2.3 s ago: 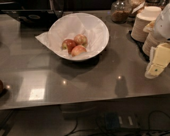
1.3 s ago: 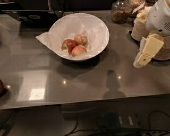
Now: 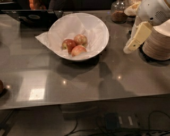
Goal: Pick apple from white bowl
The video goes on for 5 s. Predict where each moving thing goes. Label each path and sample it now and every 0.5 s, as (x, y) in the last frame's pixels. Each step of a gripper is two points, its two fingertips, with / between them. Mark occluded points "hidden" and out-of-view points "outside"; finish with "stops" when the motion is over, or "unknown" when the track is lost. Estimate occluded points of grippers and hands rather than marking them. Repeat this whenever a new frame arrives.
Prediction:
robot gripper with cream fingers: (126, 51)/(125, 12) (118, 48)/(119, 12) (109, 45)/(108, 10) (100, 43)/(97, 15) (93, 44)/(89, 19) (89, 46)/(83, 22) (85, 47)/(79, 24) (84, 48)/(79, 26) (84, 49)/(79, 29) (83, 52)/(78, 32) (83, 54)/(78, 35)

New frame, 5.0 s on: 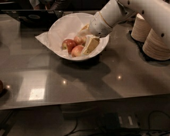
red-yellow apple: (79, 52) (78, 52) (78, 52) (79, 52) (79, 52) (80, 51) (80, 51) (80, 51) (80, 51) (79, 49) (82, 43)
robot gripper with cream fingers: (83, 54)/(78, 35) (81, 56)/(76, 38) (80, 57)/(76, 41) (80, 57)/(76, 42) (79, 57)/(76, 43) (79, 57)/(76, 44) (79, 57)/(77, 45) (79, 57)/(77, 45) (79, 57)/(76, 45) (80, 55)/(77, 43) (84, 49)/(81, 37)

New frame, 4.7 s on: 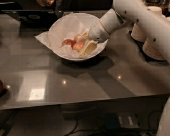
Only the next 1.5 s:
red-yellow apple: (79, 48) (84, 40) (90, 34) (91, 23)
robot gripper with cream fingers: (80, 54)/(77, 42) (86, 46)/(82, 34) (89, 40)/(88, 25) (90, 29)/(90, 13)

